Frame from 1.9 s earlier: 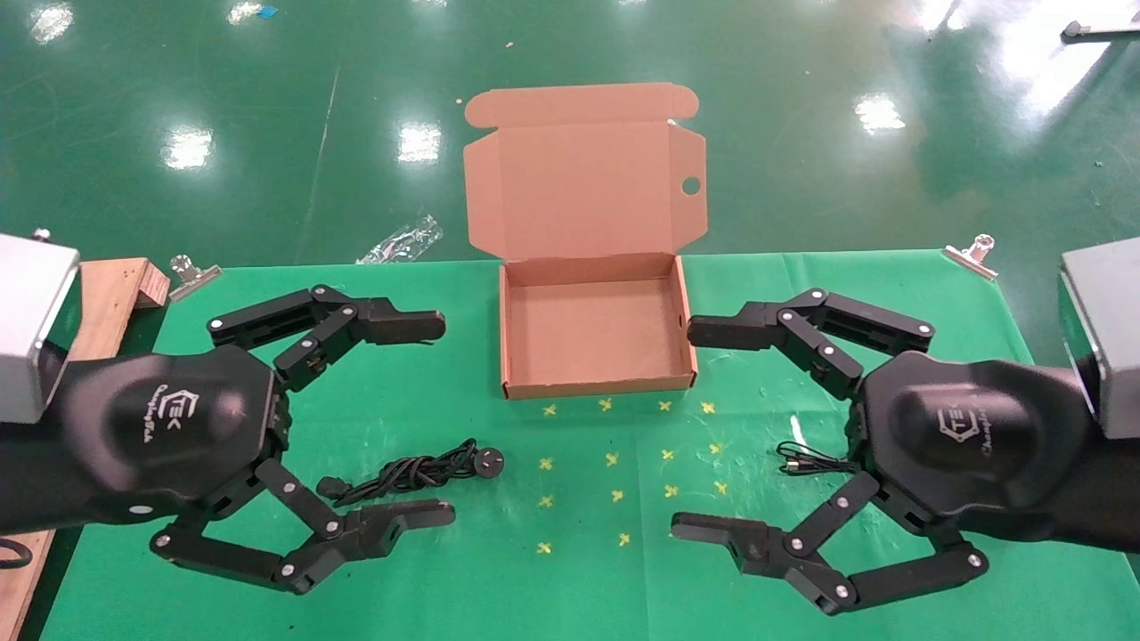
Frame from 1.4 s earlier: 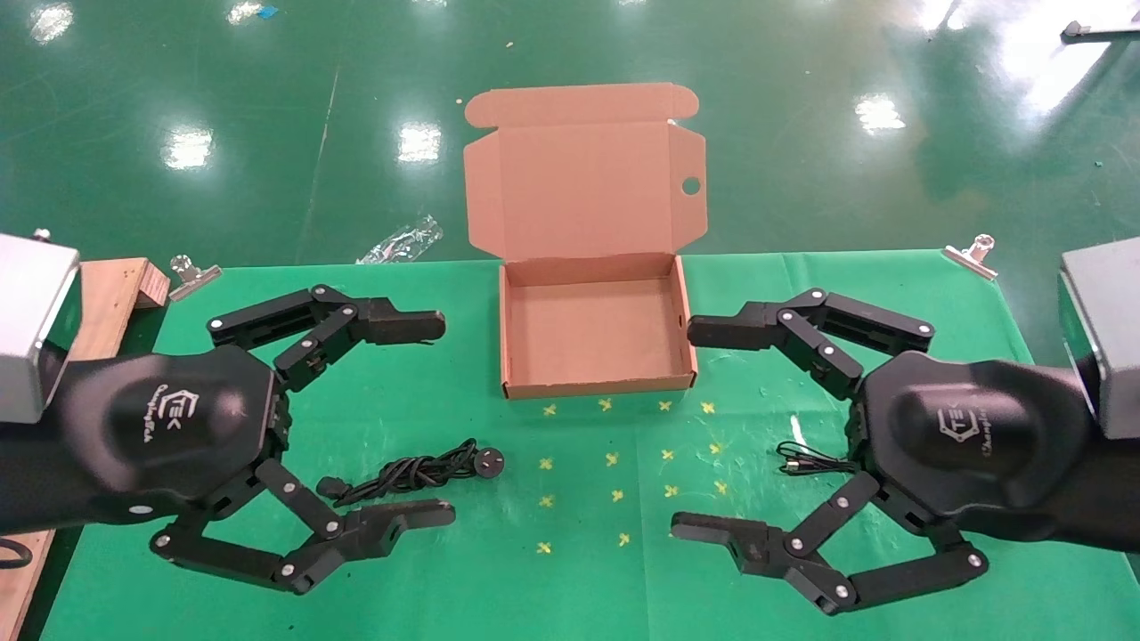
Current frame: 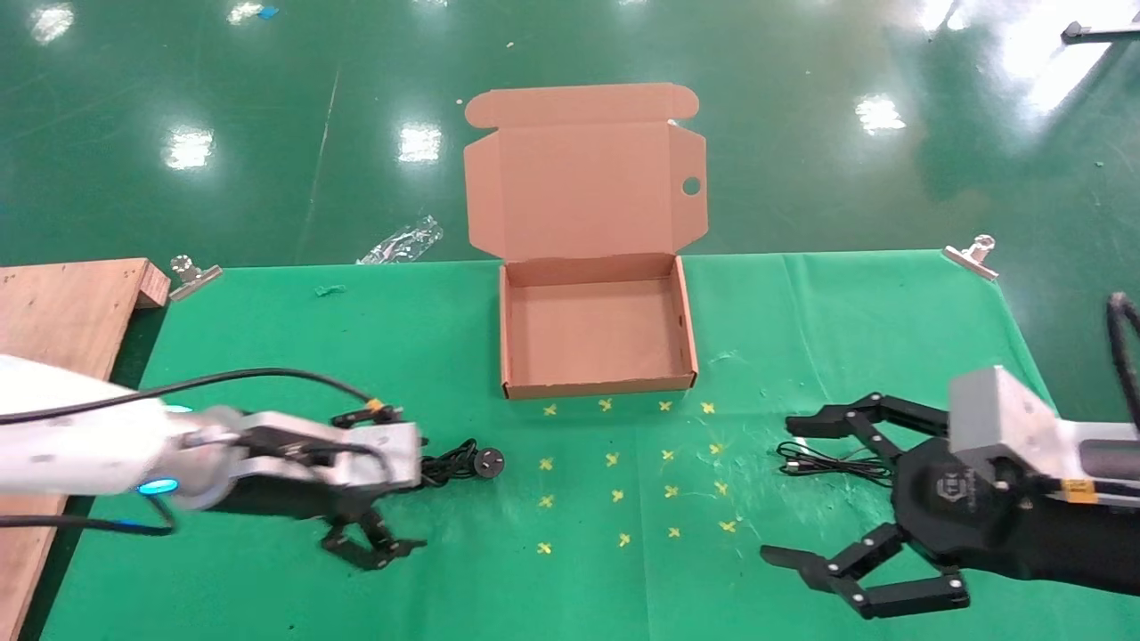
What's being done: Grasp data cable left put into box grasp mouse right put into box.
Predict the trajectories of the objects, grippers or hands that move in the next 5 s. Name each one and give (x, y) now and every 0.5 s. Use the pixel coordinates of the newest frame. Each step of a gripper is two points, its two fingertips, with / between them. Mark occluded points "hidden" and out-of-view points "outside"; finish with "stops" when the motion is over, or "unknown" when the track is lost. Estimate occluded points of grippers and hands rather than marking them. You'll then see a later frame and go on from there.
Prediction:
bundled black cable: (411, 474) (411, 474) (411, 474) (411, 474) (411, 474) (412, 473) (412, 471) (413, 469) (466, 427) (532, 374) (598, 322)
black wired mouse: (981, 499) (981, 499) (981, 499) (981, 499) (981, 499) (981, 499) (981, 499) (981, 499) (968, 476) (952, 447) (935, 418)
robot's left gripper: (412, 544)/(419, 465) (421, 510)/(423, 441) (416, 504)/(417, 436) (416, 504)/(417, 436) (416, 504)/(417, 436) (416, 503)/(417, 437) (418, 496)/(420, 444) (421, 483)/(422, 458) (433, 451)/(433, 432) (558, 333)/(558, 315) (591, 328)/(593, 311)
robot's right gripper: (787, 533)/(804, 434) (805, 534)/(823, 436) (859, 561)/(872, 472) (880, 517)/(893, 445) (867, 484)/(885, 422) (864, 482)/(882, 423) (864, 477)/(879, 426) (864, 465)/(871, 438) (879, 426)/(881, 418) (930, 344)/(932, 340) (956, 314)/(958, 310)

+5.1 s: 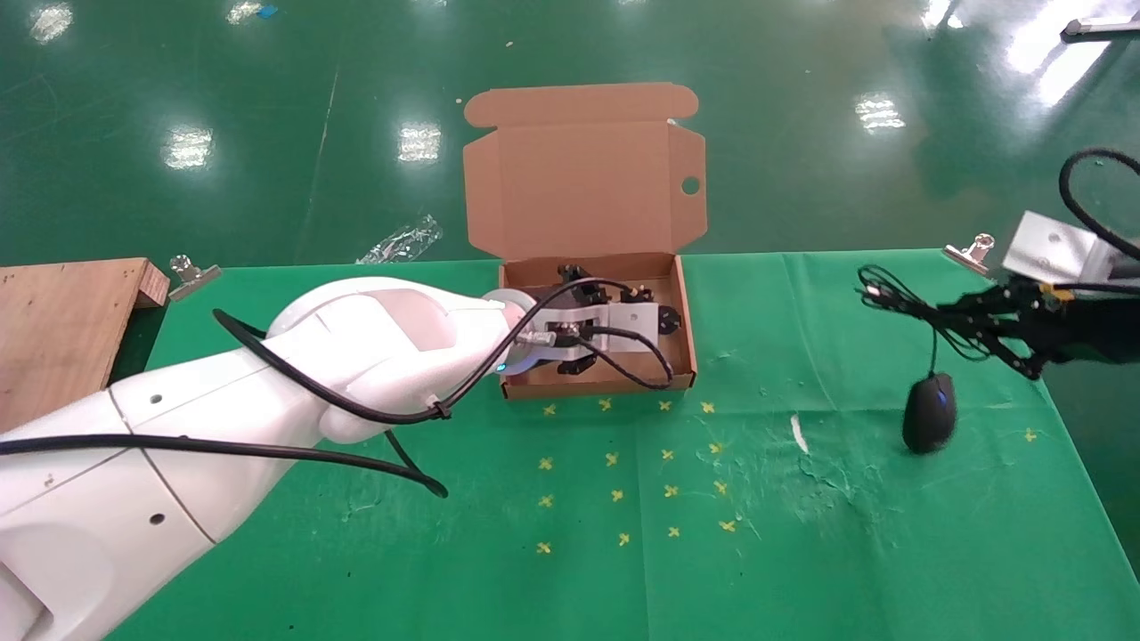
black wired mouse: (930, 411) (793, 294) (650, 304) (549, 345) stops
robot's left gripper: (591, 330)/(593, 313) (529, 289)/(526, 262) (433, 258)/(419, 209) (432, 264)/(415, 203) (431, 264)/(413, 202) (432, 265)/(414, 203) (432, 265)/(414, 203) (432, 265)/(414, 203) (437, 314)/(415, 256) (471, 411)/(444, 355) (507, 456)/(481, 392)
robot's right gripper: (952, 304)/(954, 300) (872, 229)/(874, 224) (681, 239)/(682, 235) (652, 288)/(654, 284) (664, 304)/(666, 298) (659, 307)/(667, 286) (652, 313)/(674, 265) (659, 323)/(690, 254) (677, 361)/(705, 269) (705, 461)/(719, 327) (713, 492)/(722, 345)

